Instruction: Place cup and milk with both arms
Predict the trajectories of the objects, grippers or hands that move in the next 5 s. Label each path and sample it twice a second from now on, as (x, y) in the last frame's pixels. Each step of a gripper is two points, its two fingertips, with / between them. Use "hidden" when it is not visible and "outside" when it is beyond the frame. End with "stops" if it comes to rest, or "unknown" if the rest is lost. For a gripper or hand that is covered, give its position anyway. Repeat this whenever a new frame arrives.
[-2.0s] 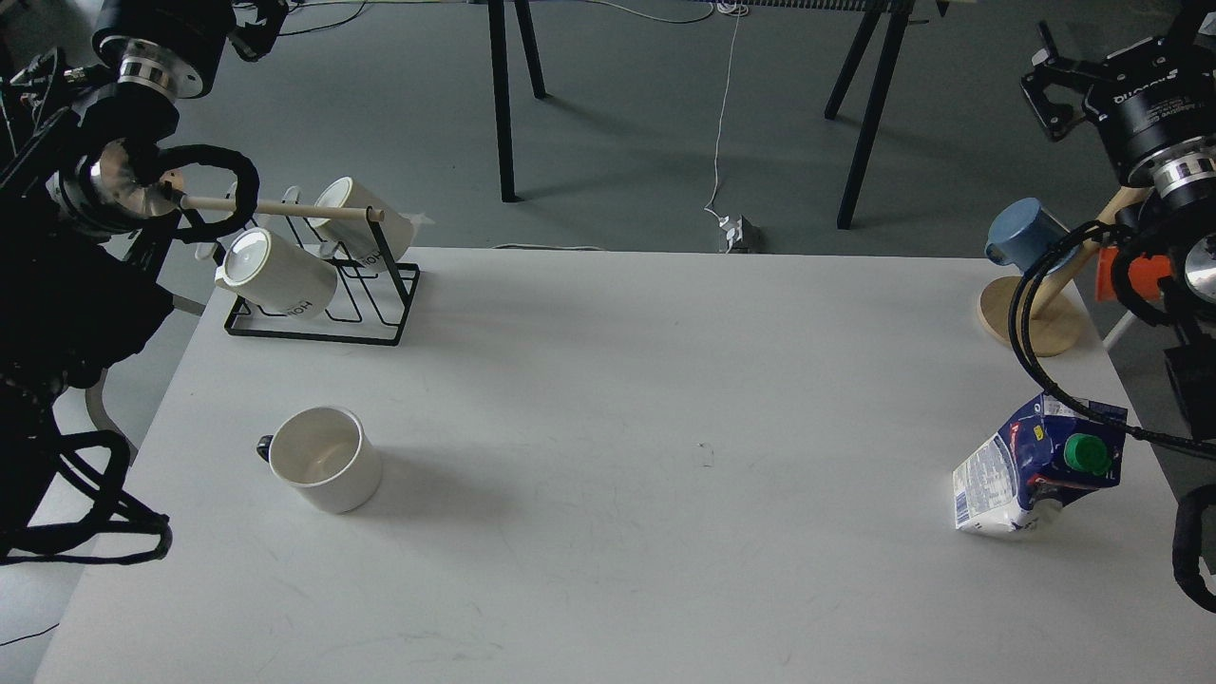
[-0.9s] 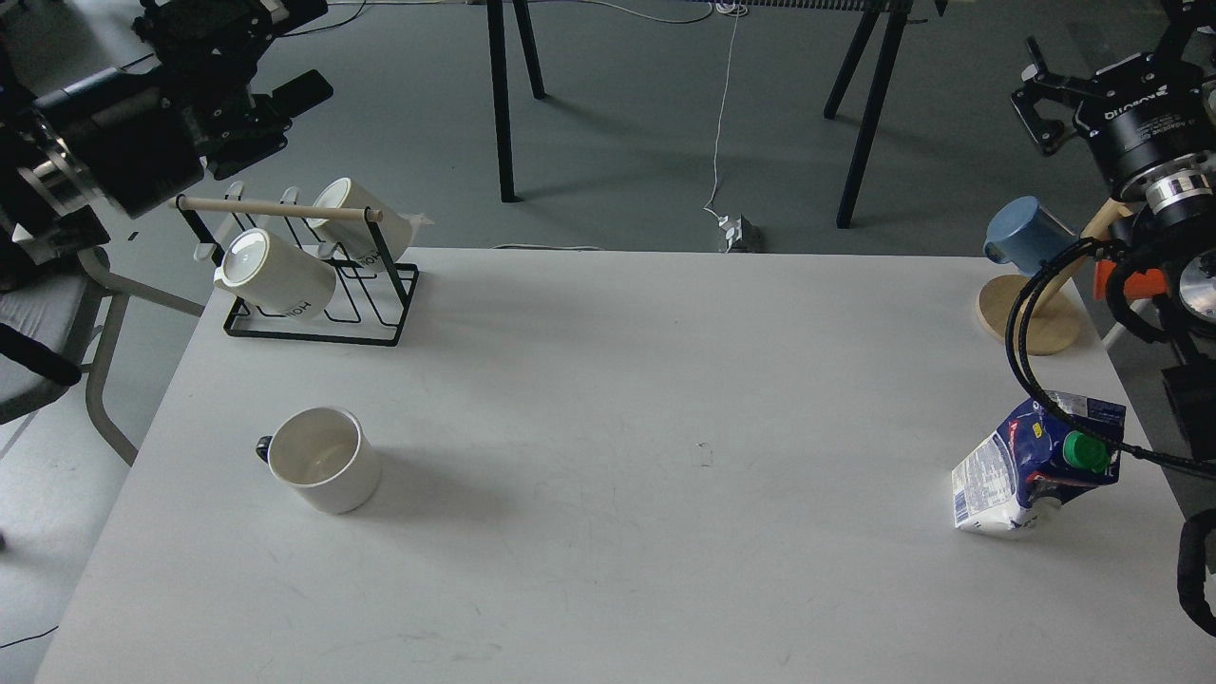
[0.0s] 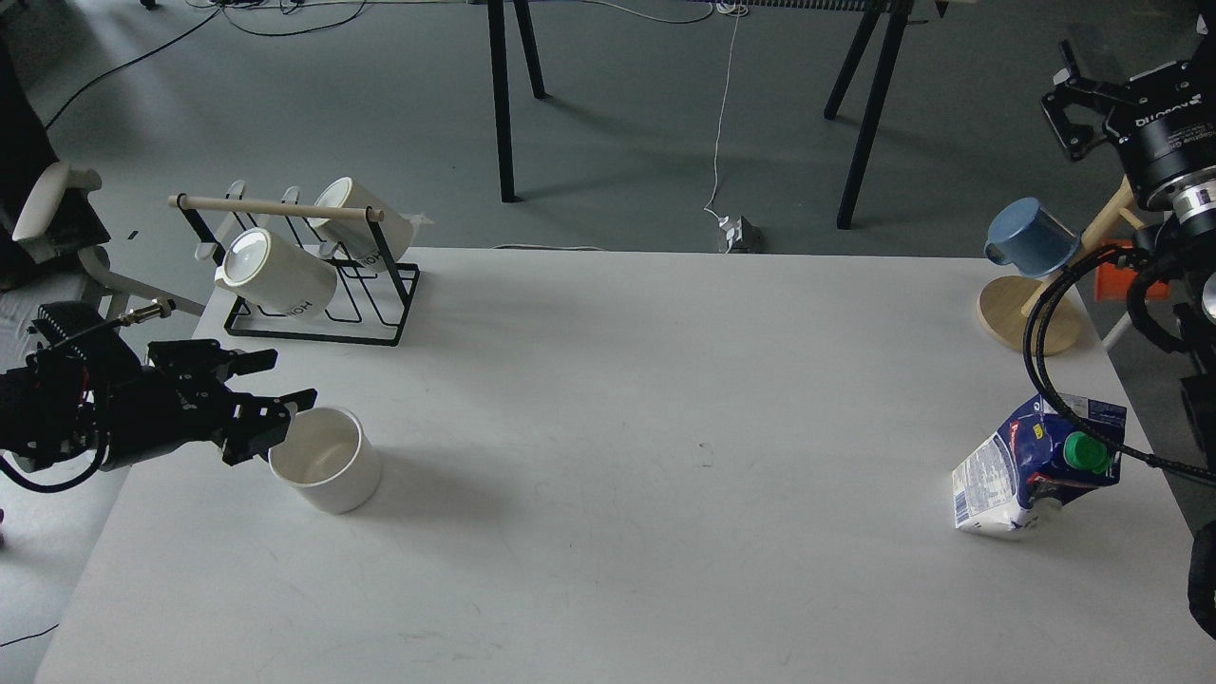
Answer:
white mug with black handle: (323, 460) (323, 460) (336, 469) (343, 456) (374, 405) (567, 356) (673, 434) (709, 477) (711, 494) stops
robot's left gripper: (307, 389)/(271, 355) (311, 422)/(284, 399) (313, 420)/(310, 417) (312, 414)/(311, 413) (337, 356)/(336, 355) (558, 296)/(557, 295) (669, 389)/(668, 387) (709, 425)/(705, 420) (710, 453)/(697, 427) (745, 367)/(697, 316) outside
robot's right gripper: outside/(1068, 40) outside/(1064, 49) (1180, 4)/(1060, 56) (1183, 6)/(1063, 58) (1186, 15)/(1067, 67) outside/(1124, 81) outside/(1148, 101) outside/(1164, 105) outside/(1164, 112) outside/(1166, 97) outside/(1188, 97)

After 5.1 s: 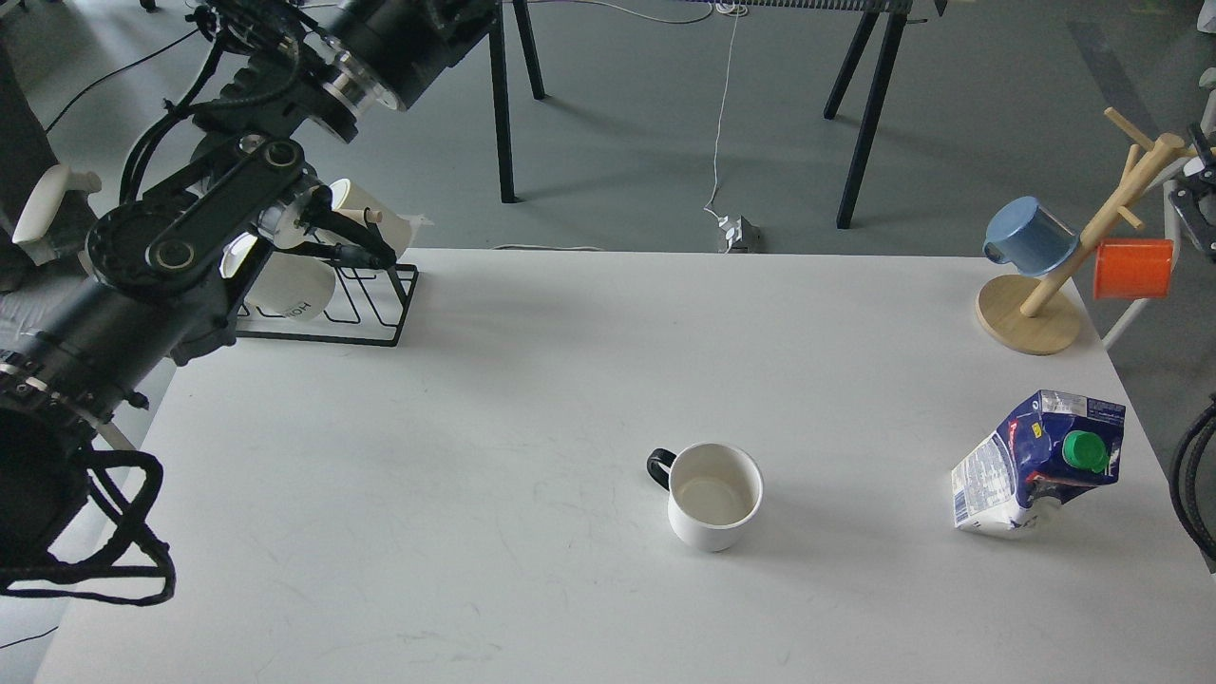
blue and white milk carton: (1034, 466) (1034, 466) (1034, 466) (1034, 466) (1034, 466) (1034, 466) (1026, 461) (928, 445) (840, 465) (828, 462) (828, 462)
robot's left gripper: outside outside outside/(189, 9) outside/(161, 20) outside/(164, 24) outside/(159, 23) outside/(156, 25) outside/(151, 31) stops
robot's right gripper: outside/(1201, 126) outside (1154, 600)/(1053, 608) (1030, 536)/(941, 544) (1077, 521)/(983, 526) (1075, 476)/(983, 483) (1046, 459)/(1007, 462) (942, 443)/(903, 450) (859, 462)/(819, 473) (852, 461)/(796, 478) (870, 477)/(789, 501)

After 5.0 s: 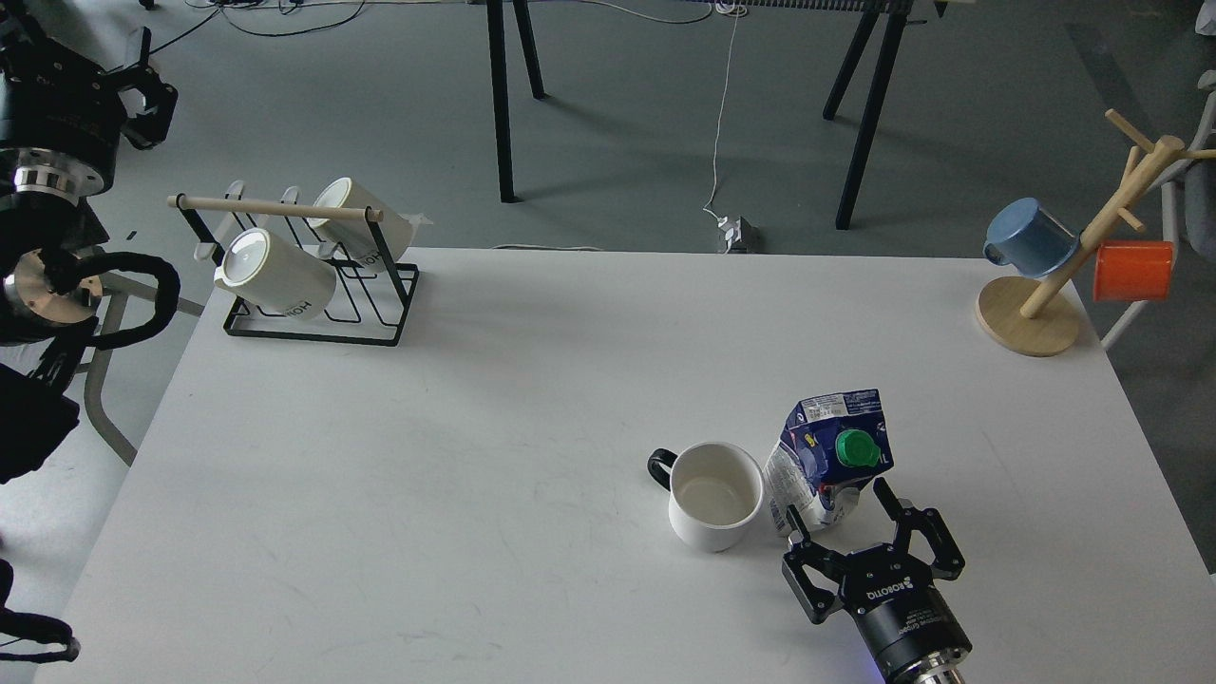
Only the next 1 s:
robot's left gripper: outside/(152, 39) outside/(149, 39) outside/(191, 39)
robot's right gripper: (870, 479)/(789, 503) (946, 539)/(863, 567) (1207, 271)/(1085, 318)

